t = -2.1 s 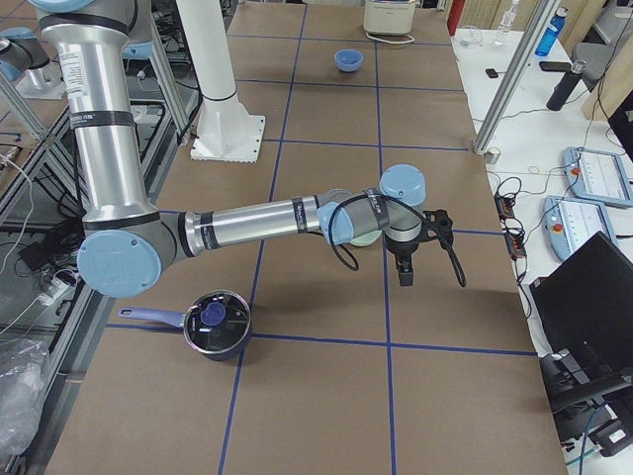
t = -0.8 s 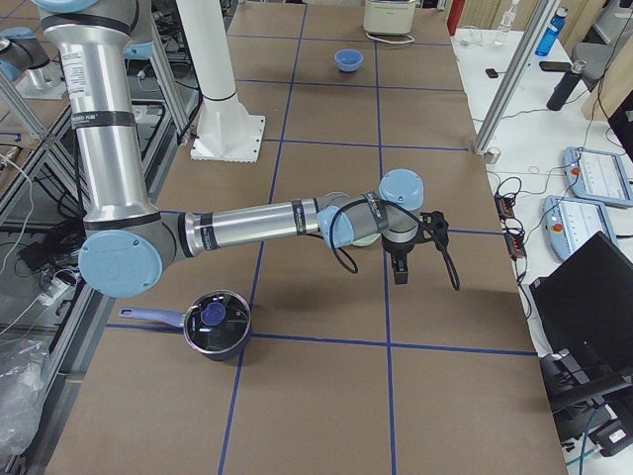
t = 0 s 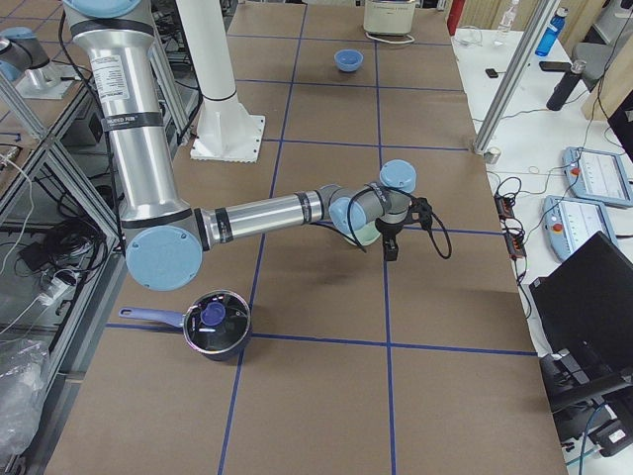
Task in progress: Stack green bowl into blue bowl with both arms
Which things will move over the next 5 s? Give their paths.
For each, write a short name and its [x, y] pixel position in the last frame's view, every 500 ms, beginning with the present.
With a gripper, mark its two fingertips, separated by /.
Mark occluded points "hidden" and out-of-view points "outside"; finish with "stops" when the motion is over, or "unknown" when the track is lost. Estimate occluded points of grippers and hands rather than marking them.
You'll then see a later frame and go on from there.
green bowl: [362, 231] [362, 231] [362, 231] [362, 231] [362, 231] [362, 231] [362, 231] [365, 224] [374, 204] [383, 184] [378, 168]
blue bowl: [348, 60] [348, 60] [348, 60] [348, 60] [348, 60] [348, 60] [348, 60] [351, 63] [358, 70] [366, 77] hidden
robot's left gripper: [356, 1]/[355, 8] [356, 19]/[356, 27] [356, 29]/[356, 37] [355, 40]/[355, 48] [354, 47]/[353, 55] [352, 51]/[351, 59] [352, 54]/[351, 59] [352, 57]/[352, 58] [352, 58]/[352, 58] [362, 66]/[362, 67] [356, 100]/[356, 100]
robot's right gripper: [380, 231]/[386, 256] [379, 226]/[385, 250] [374, 226]/[380, 250] [368, 228]/[374, 252] [360, 233]/[366, 257] [357, 233]/[363, 256] [358, 236]/[362, 253] [360, 244]/[360, 246] [364, 238]/[364, 239] [378, 206]/[378, 207] [382, 170]/[382, 171]

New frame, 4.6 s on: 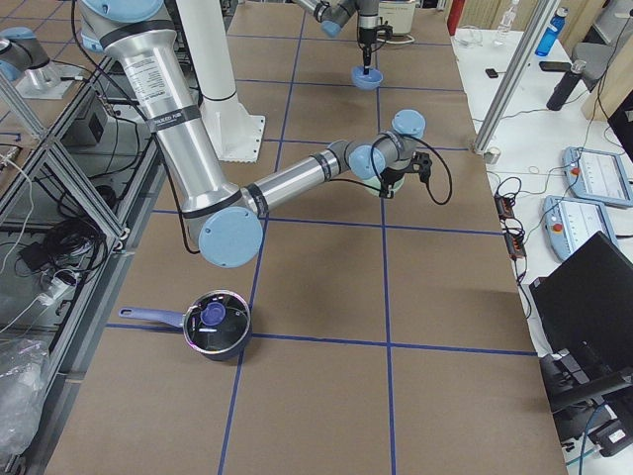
green bowl: [385, 181] [377, 166] [369, 151] [365, 141] [366, 137] [360, 133] [353, 128] [347, 124] stops
blue bowl: [367, 78] hidden hidden hidden [342, 139] stops
robot's left gripper: [363, 70]/[363, 70] [354, 104]/[354, 104] [342, 122]/[342, 122] [342, 126]/[342, 127] [340, 129]/[340, 129] [340, 128]/[341, 130] [344, 105]/[344, 114] [359, 48]/[357, 56] [362, 7]/[359, 13] outside/[351, 2] outside/[345, 1]
robot's right gripper: [380, 199]/[380, 201] [380, 168]/[380, 169] [368, 160]/[367, 161] [359, 153]/[359, 154] [362, 149]/[362, 150] [363, 149]/[363, 150] [359, 144]/[359, 145] [343, 137]/[343, 137] [334, 138]/[334, 139] [335, 140]/[335, 140] [344, 140]/[344, 141]

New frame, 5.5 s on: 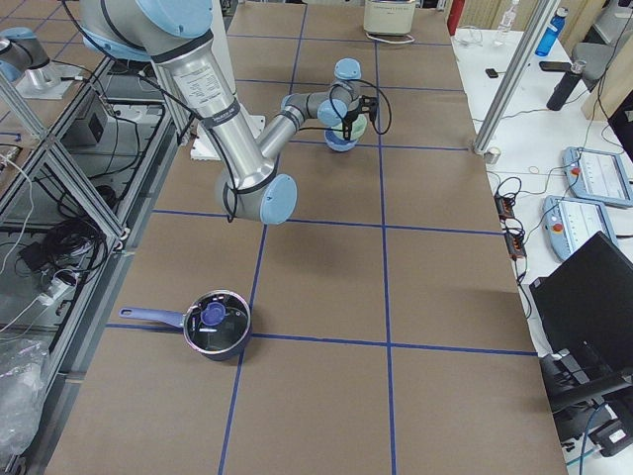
robot's left gripper: outside/[344, 1] outside/[345, 1] outside/[345, 1] outside/[345, 2] outside/[345, 2] outside/[345, 2] outside/[345, 2] outside/[345, 2] outside/[345, 1] outside outside
robot's right gripper: [347, 138]/[347, 139] [349, 141]/[349, 142] [347, 140]/[347, 141] [344, 140]/[344, 141] [344, 141]/[344, 141] [343, 141]/[343, 142] [342, 138]/[342, 143] [346, 126]/[345, 144] [380, 143]/[382, 165] [415, 197]/[421, 222] [424, 249]/[432, 278]

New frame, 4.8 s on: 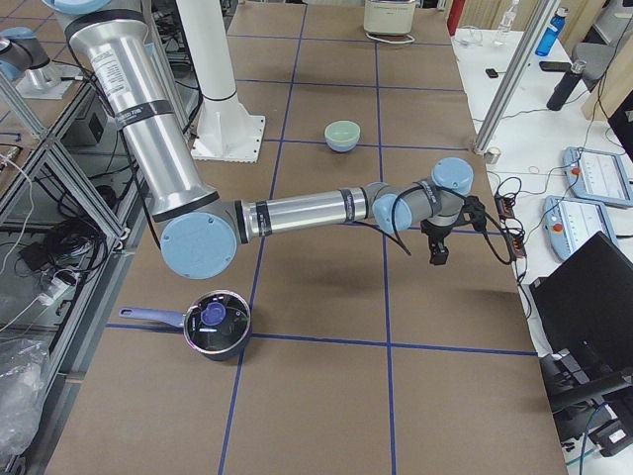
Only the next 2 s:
robot's right gripper: [425, 236]/[433, 264] [414, 264]/[421, 296] [402, 262]/[407, 295] [400, 253]/[405, 285] [400, 253]/[405, 285]

